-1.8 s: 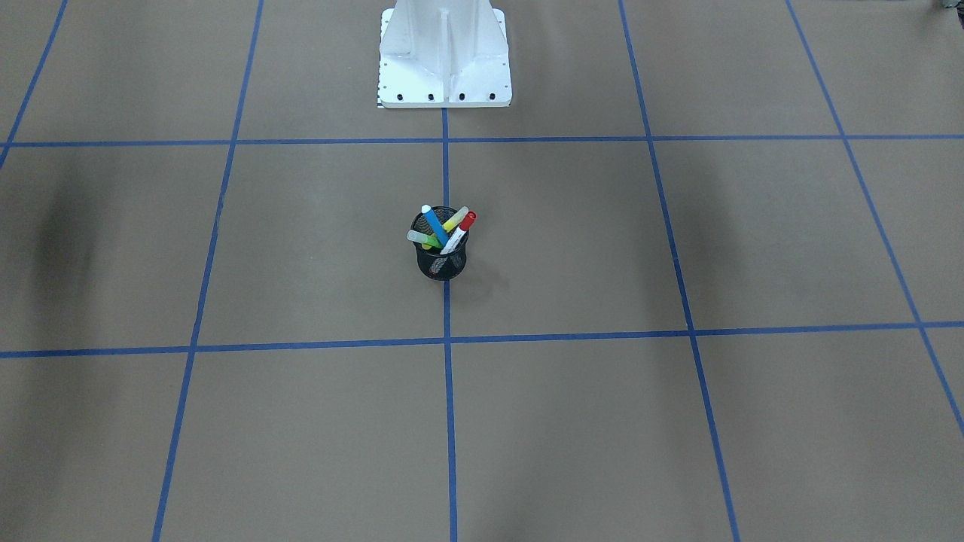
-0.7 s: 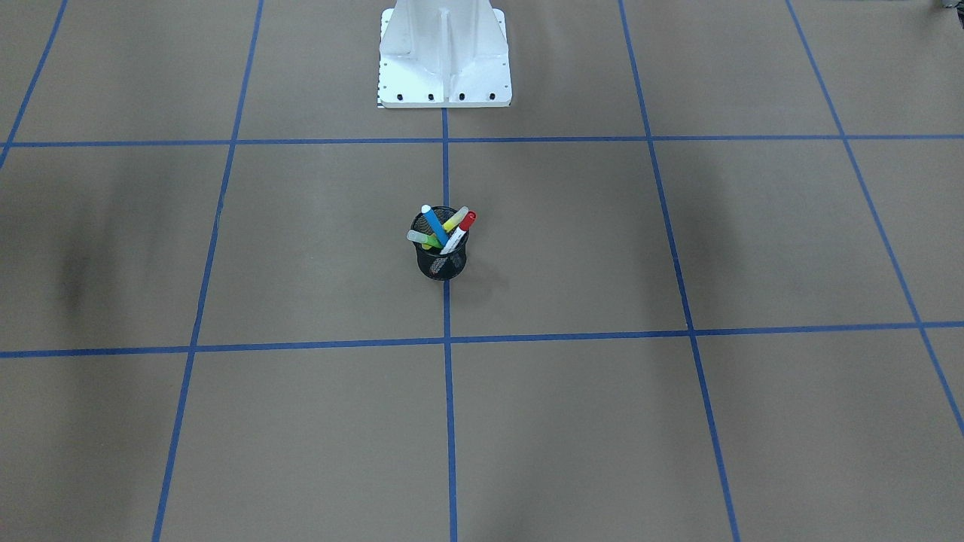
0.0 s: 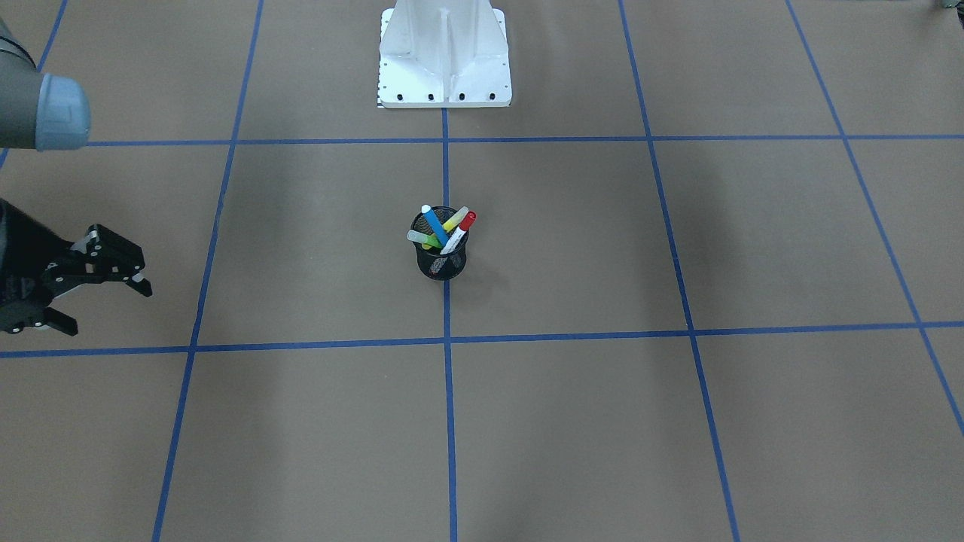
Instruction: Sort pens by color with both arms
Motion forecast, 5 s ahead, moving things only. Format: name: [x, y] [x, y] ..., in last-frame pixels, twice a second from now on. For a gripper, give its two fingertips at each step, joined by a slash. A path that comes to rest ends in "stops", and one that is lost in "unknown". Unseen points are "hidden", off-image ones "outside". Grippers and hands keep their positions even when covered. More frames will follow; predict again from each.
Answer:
robot's right gripper: [144, 295]/[74, 330] [282, 234]/[221, 270] [381, 195]/[322, 227] [439, 176]/[380, 202] [468, 188]/[412, 209] [457, 194]/[416, 211] [447, 200]/[411, 217] [457, 216]/[423, 233] [459, 210]/[425, 228] stops

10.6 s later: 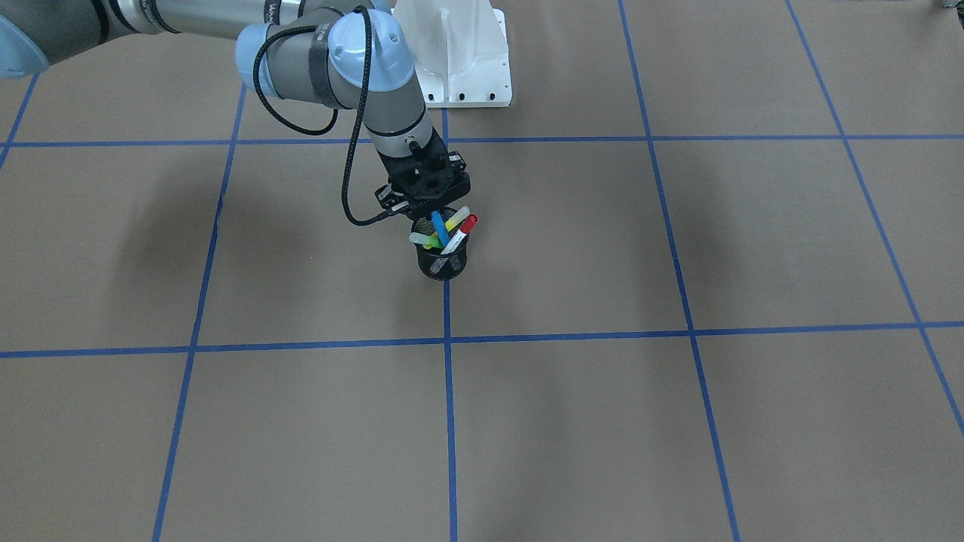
blue pen: [443, 236] [436, 229] [429, 221] [422, 214] [396, 231] [370, 248] [362, 285] [368, 338] [373, 354] [378, 351] [381, 348]
white marker with red cap: [453, 244] [446, 244] [439, 245] stops
robot's right gripper: [438, 213]/[429, 218] [440, 206]/[430, 211] [433, 195]/[423, 200] [415, 186]/[404, 191] [405, 169]/[393, 174] [376, 193]/[362, 197] [348, 261]/[334, 263] [364, 321]/[351, 323] [378, 322]/[365, 324] [373, 319]/[361, 321] [376, 318]/[358, 321]

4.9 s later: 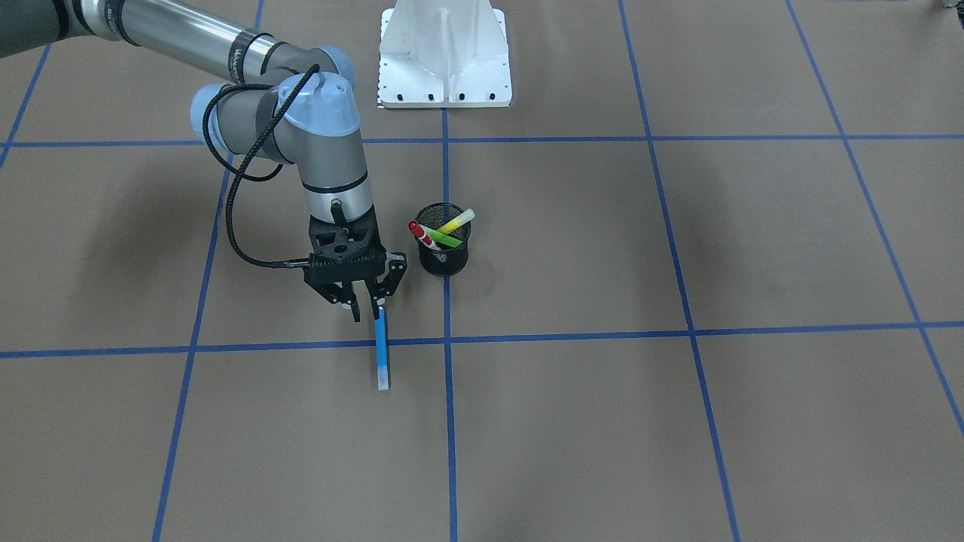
robot's left gripper: outside outside outside [959, 326]/[912, 330] [834, 308]/[787, 319] [717, 290]/[666, 306] [623, 266]/[564, 288] [542, 261]/[479, 289] [493, 248]/[434, 276] [463, 241]/[406, 272] [452, 239]/[398, 271]
robot's right gripper: [375, 318]/[358, 321] [379, 315]/[336, 323] [322, 314]/[273, 325] [249, 322]/[188, 337] [202, 326]/[128, 347] [188, 328]/[113, 348] [184, 328]/[108, 348] [185, 327]/[110, 347] [191, 321]/[117, 341] [198, 316]/[124, 336] [198, 314]/[124, 333]

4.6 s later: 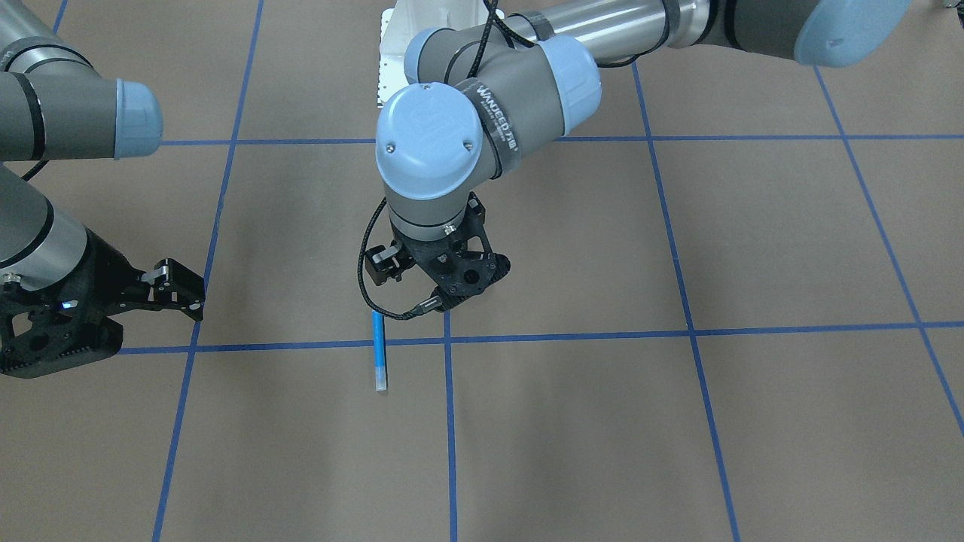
white marker with red cap: hidden hidden hidden hidden hidden [432, 245] [432, 245] [432, 245] [433, 240] [434, 227] [434, 214]
robot's left gripper: [454, 241]/[398, 273] [452, 236]/[399, 267] [446, 226]/[397, 255] [442, 226]/[401, 251] [439, 223]/[404, 244] [433, 218]/[402, 236] [432, 220]/[406, 234] [431, 222]/[411, 233] [426, 222]/[414, 228] [428, 215]/[419, 220] [426, 174]/[416, 179]

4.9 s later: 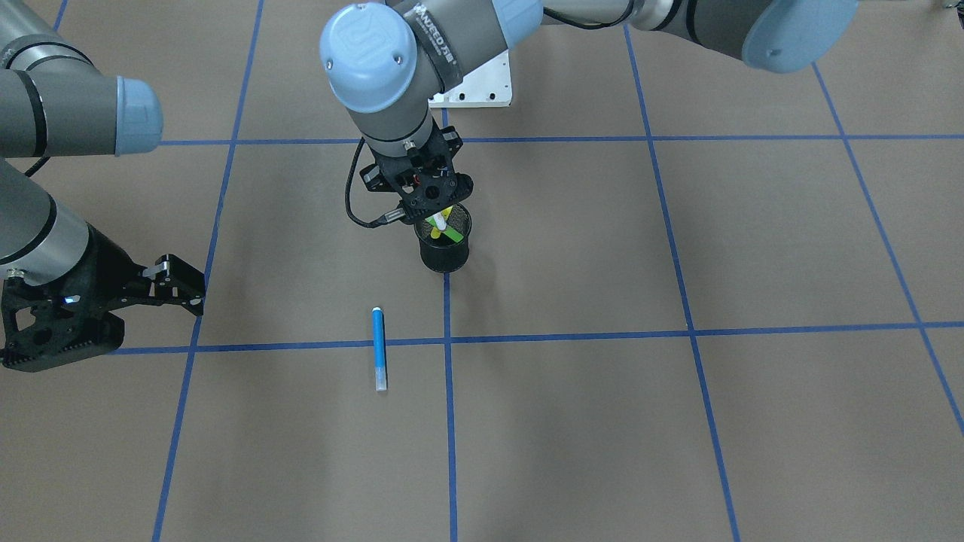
white marker with red cap: [435, 215] [430, 207] [432, 265] [436, 329] [436, 380] [423, 377] [415, 375] [411, 376] [407, 368] stops
robot's left gripper: [427, 182]/[417, 187] [425, 168]/[414, 173] [430, 228]/[417, 231] [435, 308]/[423, 310] [446, 351]/[434, 353] [433, 347]/[420, 348] [420, 345]/[408, 346] [417, 347]/[406, 348] [415, 343]/[401, 343] [415, 338]/[393, 337] [433, 335]/[405, 334]
robot's right gripper: [199, 310]/[126, 330] [199, 310]/[126, 330] [199, 310]/[126, 330] [199, 310]/[126, 330] [200, 309]/[127, 329] [201, 305]/[130, 324] [197, 303]/[126, 322] [196, 303]/[125, 322] [196, 302]/[125, 322] [199, 302]/[128, 322] [225, 298]/[155, 316]

